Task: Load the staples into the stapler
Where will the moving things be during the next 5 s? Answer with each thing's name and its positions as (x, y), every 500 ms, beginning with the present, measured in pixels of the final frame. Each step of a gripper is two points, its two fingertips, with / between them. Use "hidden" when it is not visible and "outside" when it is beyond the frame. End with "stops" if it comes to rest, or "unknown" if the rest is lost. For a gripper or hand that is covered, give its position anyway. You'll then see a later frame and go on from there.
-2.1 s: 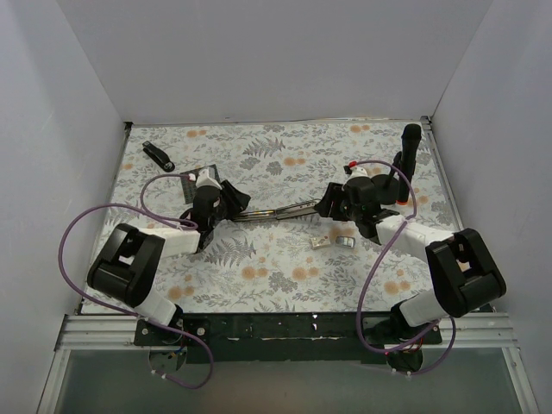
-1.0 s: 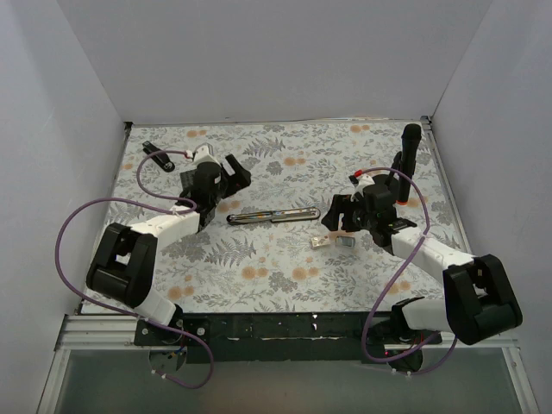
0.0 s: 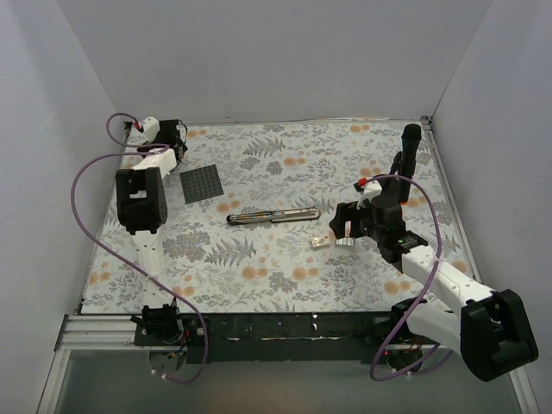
black stapler: hidden hidden (195, 214) (216, 244) (251, 249) (264, 246) (268, 245) (264, 246) (271, 249) (277, 249) (278, 248)
robot's left gripper: (156, 164)/(173, 151) (157, 172)/(163, 168) (180, 202)/(187, 196) (213, 253)/(220, 248) (255, 257)/(268, 249) (261, 228)/(291, 227) (271, 224)/(280, 250) (276, 238)/(276, 253) (279, 245)/(279, 253) (282, 239)/(282, 248) (282, 239)/(283, 248)
robot's right gripper: (330, 222)/(353, 217) (329, 223)/(351, 217) (327, 228)/(347, 221) (325, 232)/(344, 224) (321, 239)/(339, 230) (319, 246)/(337, 236) (323, 243)/(340, 230) (322, 245)/(339, 232) (317, 250)/(333, 240) (299, 249)/(312, 244) (295, 243)/(307, 239)

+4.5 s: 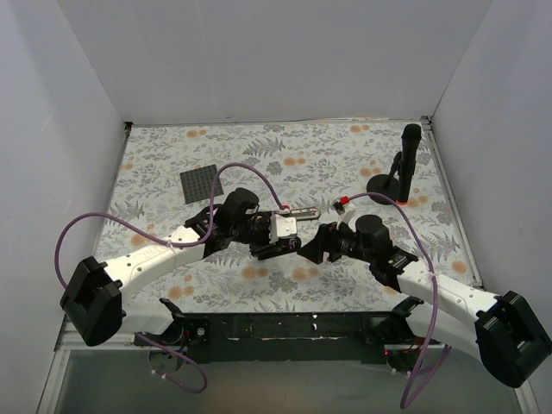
black stapler: (278, 248) (278, 248) (278, 247) (279, 245) (289, 242) (298, 235) (298, 234) hidden hidden hidden (298, 230)
robot's left gripper: (281, 240)/(282, 249) (282, 239)/(283, 248) (280, 239)/(281, 249) (279, 237)/(281, 246) (259, 237)/(263, 246) (230, 228)/(235, 230) (227, 220)/(247, 217) (292, 229)/(325, 233) (282, 230)/(306, 232) (286, 227)/(307, 230) (283, 228)/(298, 228)
robot's right gripper: (298, 249)/(312, 244) (294, 243)/(306, 239) (293, 240)/(295, 239) (294, 236)/(294, 236) (307, 233)/(307, 233) (317, 232)/(317, 232) (317, 232)/(317, 232) (315, 230)/(315, 230) stops

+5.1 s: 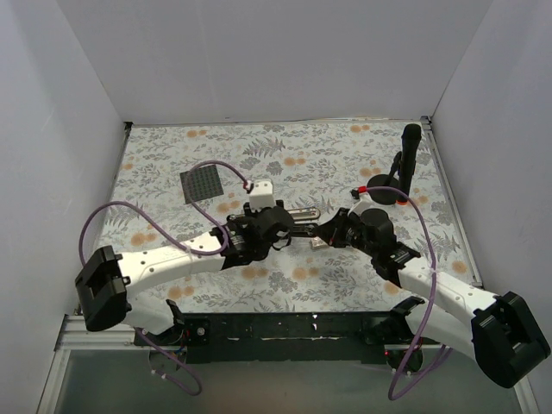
robot's left gripper: (266, 220)/(280, 219) (228, 224)/(244, 221) (281, 215)/(309, 216) (285, 227)/(307, 230) (288, 228)/(303, 231) (279, 221)/(294, 223) (284, 225)/(304, 228) (287, 230)/(304, 233) (290, 229)/(302, 232) (284, 226)/(296, 227) (262, 213)/(272, 213)

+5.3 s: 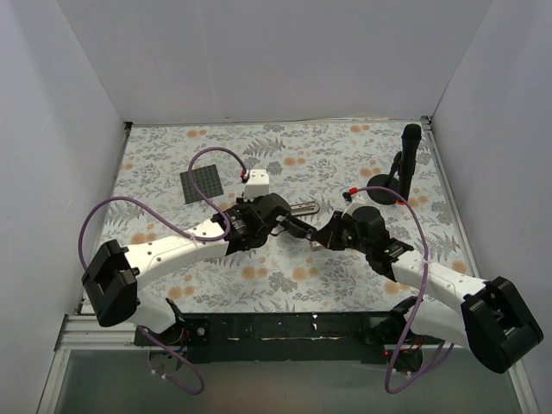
black stapler: (301, 229) (301, 231) (301, 233) (300, 234) (300, 235) (300, 235) (300, 235) (296, 235) (290, 233) (285, 228) (282, 220)
robot's left gripper: (254, 213)/(257, 212) (274, 225)/(302, 232) (268, 212)/(285, 242) (294, 228)/(295, 257) (303, 237)/(302, 245) (305, 233)/(306, 242) (305, 231)/(307, 240) (293, 230)/(296, 238) (277, 229)/(280, 237) (269, 221)/(274, 229) (248, 213)/(255, 220)
robot's right gripper: (314, 235)/(314, 235) (313, 238)/(313, 238) (311, 242)/(311, 242) (311, 243)/(311, 243) (312, 242)/(312, 242) (313, 236)/(315, 235) (311, 232)/(311, 232) (305, 231)/(305, 231) (304, 229)/(304, 229) (303, 222)/(303, 222) (317, 212)/(317, 212)

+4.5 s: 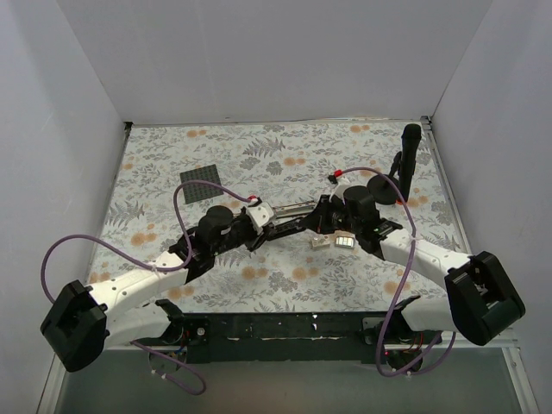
black stapler: (285, 229) (282, 221) (279, 216) (276, 219) (272, 224) (271, 221) (275, 223) (276, 223) (275, 224) (272, 224) (269, 225)
robot's left gripper: (269, 221)/(274, 228) (247, 214)/(253, 220) (231, 217)/(238, 221) (226, 221)/(233, 224) (221, 225)/(228, 227) (220, 219)/(226, 221) (216, 229)/(222, 230) (214, 213)/(226, 216) (192, 202)/(222, 205) (185, 200)/(216, 202) (187, 200)/(218, 202)
robot's right gripper: (303, 222)/(303, 222) (318, 212)/(318, 212) (322, 211)/(322, 211) (319, 212)/(319, 212) (315, 222)/(316, 222) (314, 219)/(318, 219) (321, 218)/(329, 218) (329, 221)/(342, 220) (319, 214)/(335, 211) (306, 217)/(320, 214) (300, 238)/(314, 234)

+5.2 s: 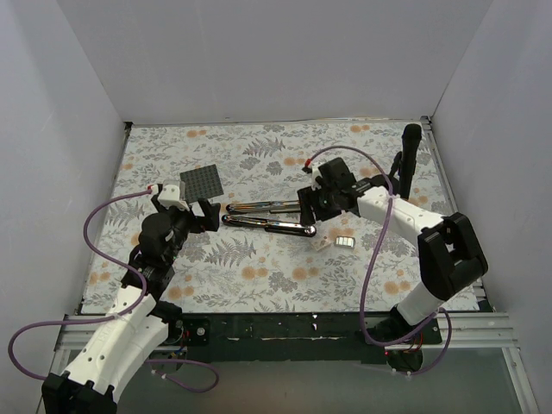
silver metal stapler: (273, 206) (273, 206) (275, 206) (277, 207) (269, 223) (267, 229) stops
black stapler: (269, 225) (269, 225) (269, 225) (269, 225) (260, 233) (252, 241) (247, 247) stops
robot's right gripper: (301, 221)/(317, 216) (292, 201)/(303, 187) (293, 207)/(298, 196) (298, 216)/(299, 213) (286, 236)/(288, 234) (272, 253)/(275, 251) (275, 248)/(282, 244) (288, 228)/(314, 218) (343, 232)/(358, 233) (349, 235)/(354, 235) (349, 237)/(353, 237)

